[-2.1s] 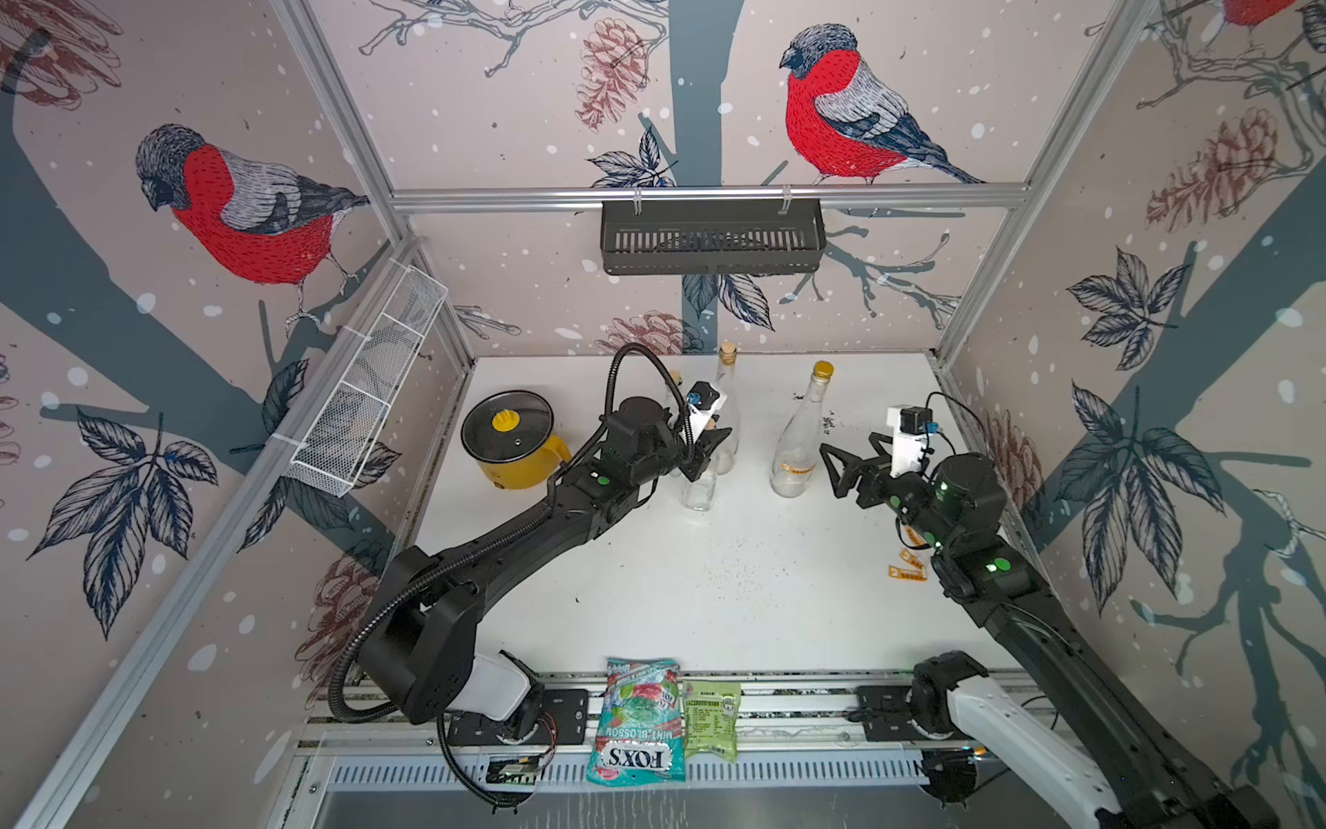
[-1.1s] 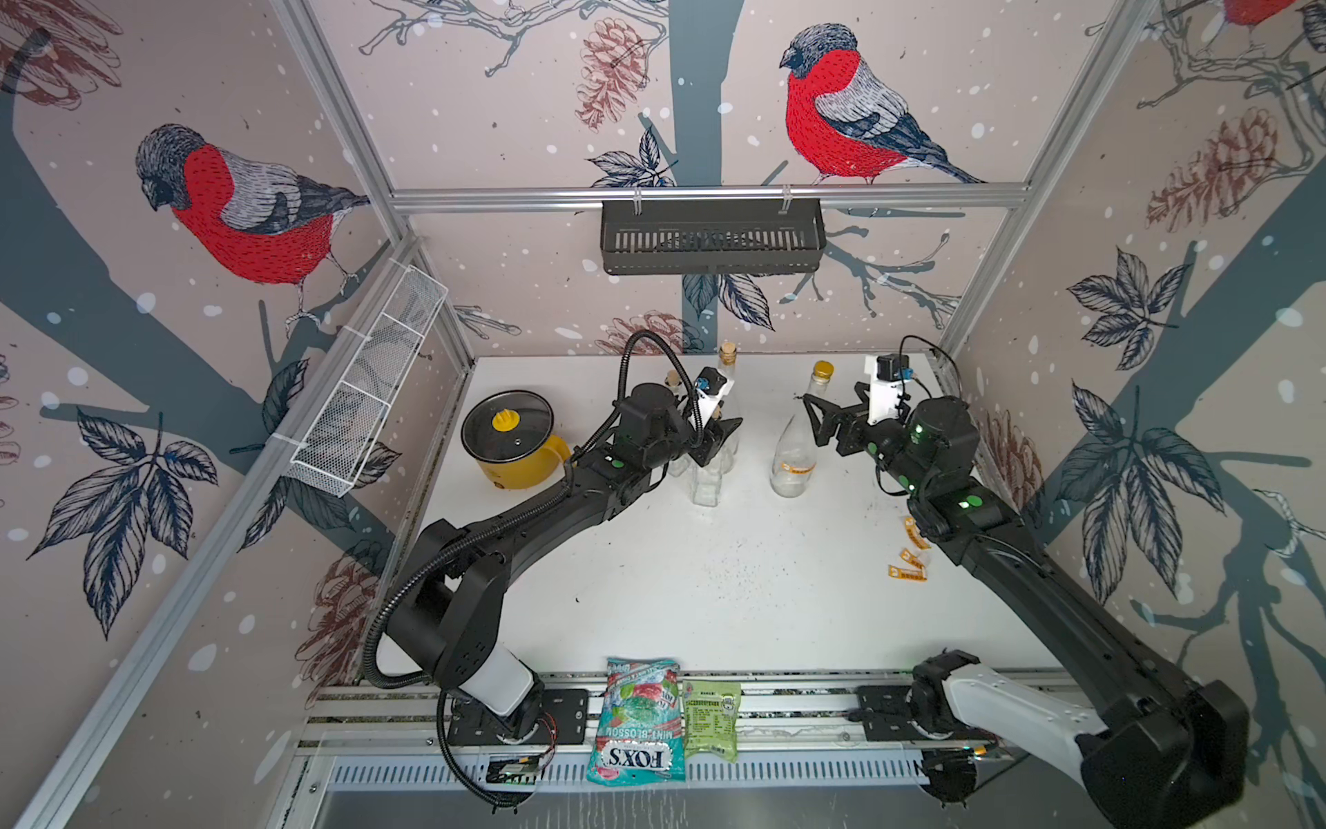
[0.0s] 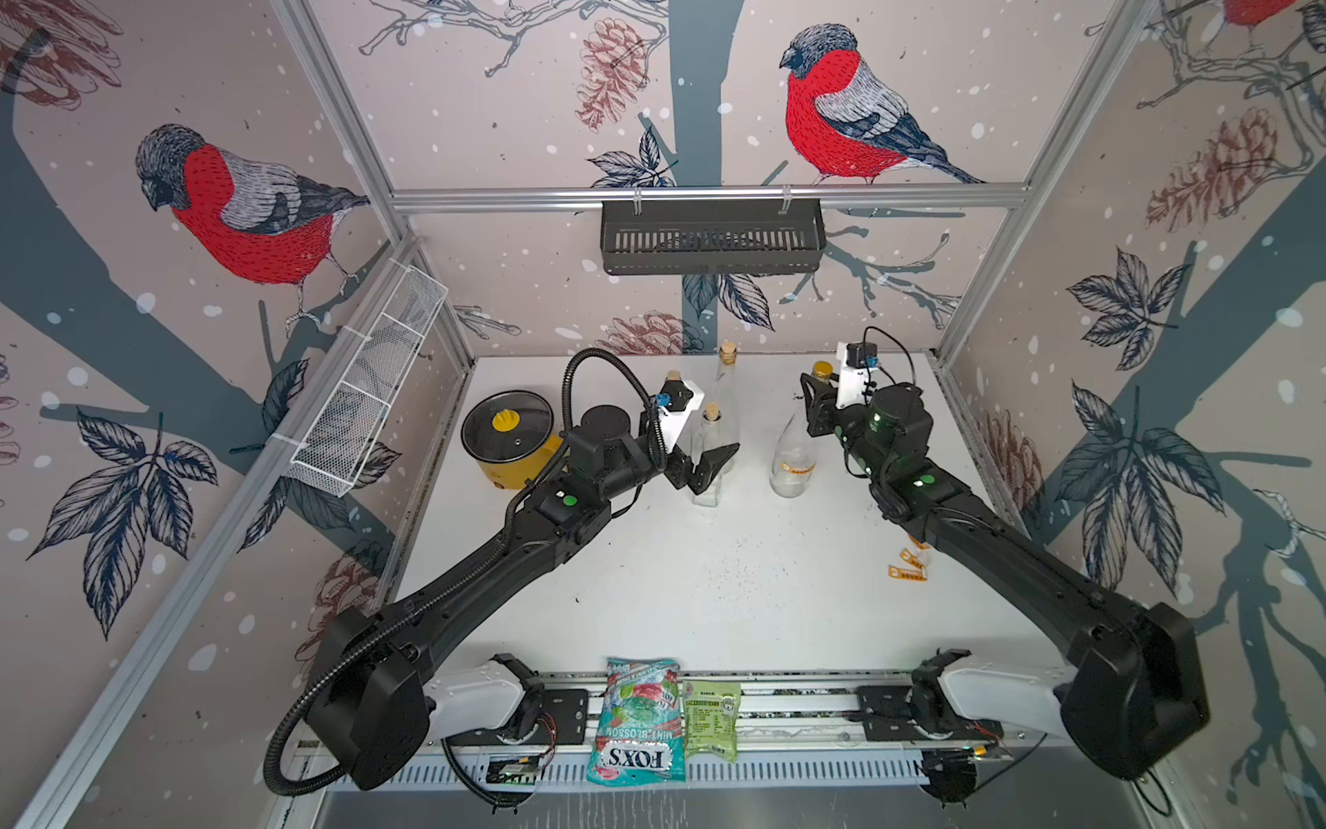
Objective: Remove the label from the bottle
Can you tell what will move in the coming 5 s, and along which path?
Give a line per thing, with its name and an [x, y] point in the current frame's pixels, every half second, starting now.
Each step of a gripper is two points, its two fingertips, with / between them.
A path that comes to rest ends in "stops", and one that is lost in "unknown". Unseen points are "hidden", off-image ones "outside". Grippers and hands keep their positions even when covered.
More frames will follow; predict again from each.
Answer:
clear bottle with yellow cap: [798, 439] [798, 458] [765, 520] [752, 538] [744, 545] [736, 551] stops
robot's left gripper: [697, 404]/[736, 445] [706, 434]/[741, 484] [736, 477]/[755, 540] [741, 488]/[758, 551] [748, 506]/[757, 541] [753, 510]/[758, 531] [752, 503]/[759, 524] [746, 483]/[763, 532] [746, 470]/[768, 530] [740, 460]/[767, 517] [737, 456]/[766, 505]
robot's right gripper: [800, 376]/[818, 373] [800, 398]/[814, 391] [757, 485]/[763, 467] [728, 519]/[729, 498] [725, 515]/[726, 494] [730, 526]/[734, 475] [775, 524]/[797, 463] [786, 477]/[827, 446] [811, 452]/[852, 447] stops

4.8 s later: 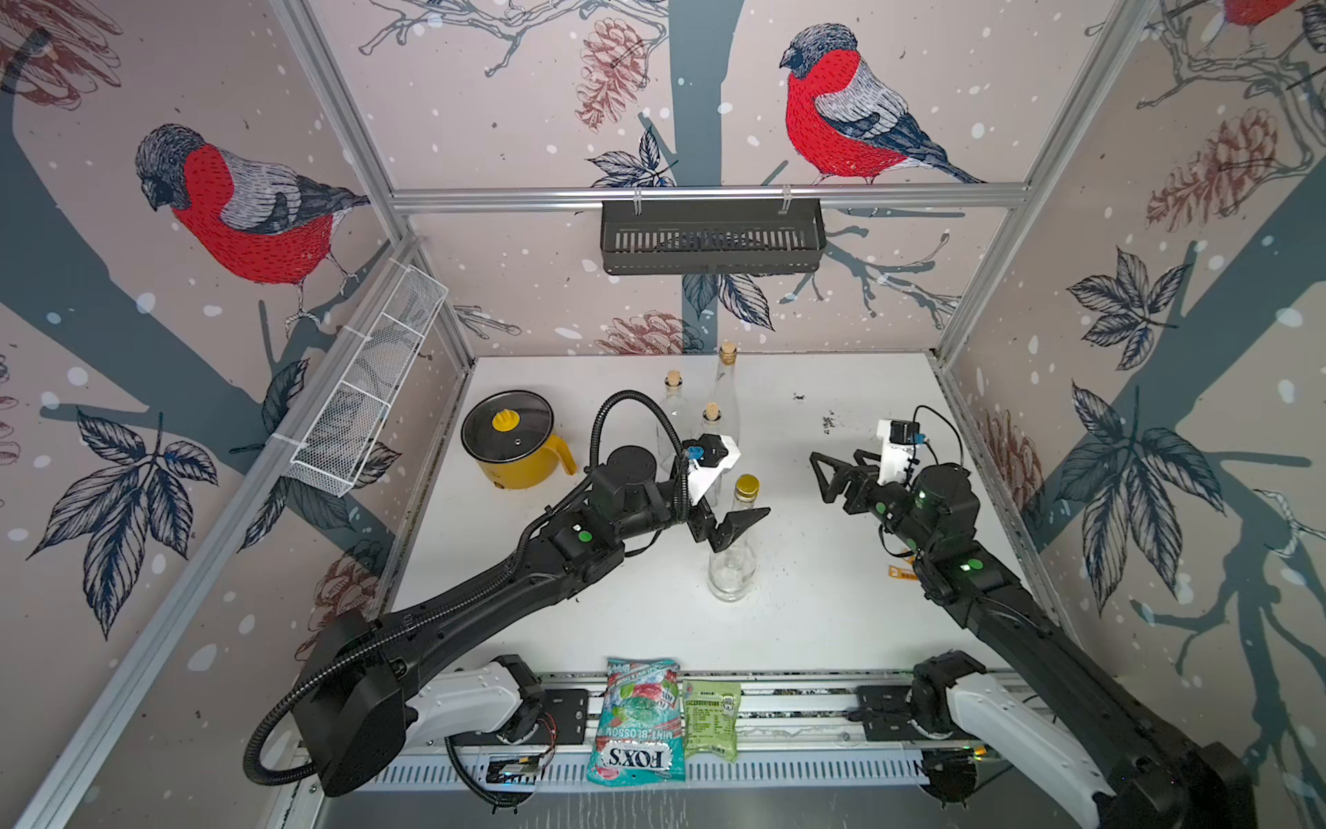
clear bottle with yellow cap: [733, 547] [731, 535] [727, 528] [727, 528] [727, 528] [726, 525] stops
robot's left gripper: [737, 455]/[767, 509] [742, 458]/[764, 495] [747, 464]/[760, 485] [745, 464]/[755, 480] [758, 476]/[765, 494] [752, 469]/[759, 486] [754, 462]/[762, 479] stops
robot's right gripper: [812, 455]/[853, 453] [796, 465]/[837, 455] [781, 483]/[821, 466] [767, 522]/[804, 497] [748, 560]/[783, 526] [741, 567]/[775, 530] [740, 563]/[776, 529] [740, 553]/[778, 521] [739, 545]/[777, 515] [754, 538]/[794, 513] [745, 550]/[772, 525]

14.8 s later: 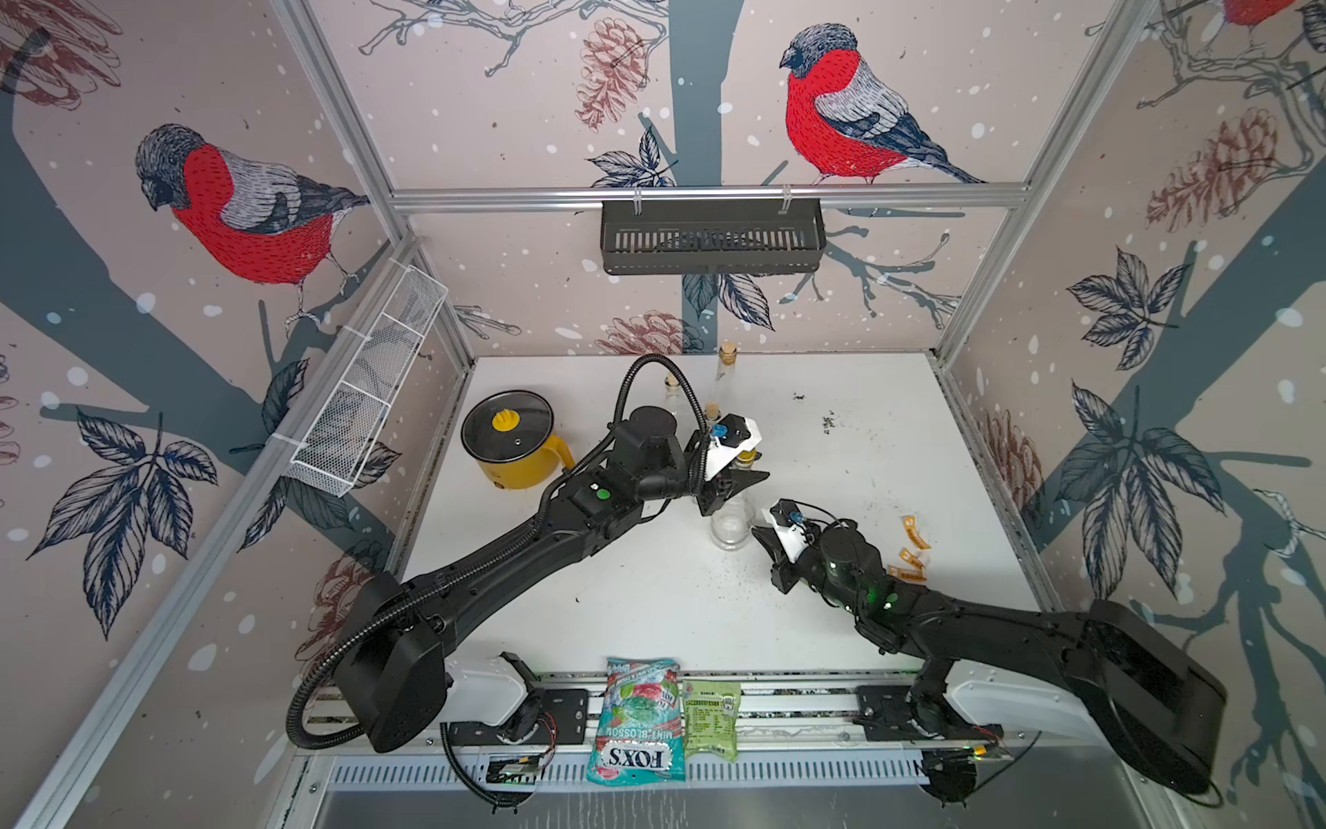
robot's left gripper: [760, 459]/[766, 476] [764, 458]/[770, 475] [768, 459]/[773, 476] [758, 448]/[779, 502] [751, 441]/[775, 490] [767, 447]/[783, 485] [772, 458]/[779, 473] [766, 456]/[772, 472] [765, 456]/[772, 471] [755, 448]/[766, 461] [751, 445]/[764, 456]
robot's right gripper: [753, 530]/[754, 529] [758, 527]/[759, 526] [762, 528]/[763, 527] [759, 537]/[760, 536] [746, 552]/[747, 551] [747, 551]/[748, 550] [745, 551]/[746, 550] [746, 547]/[747, 546] [754, 546]/[755, 545] [740, 561]/[758, 543] [753, 548]/[772, 536]

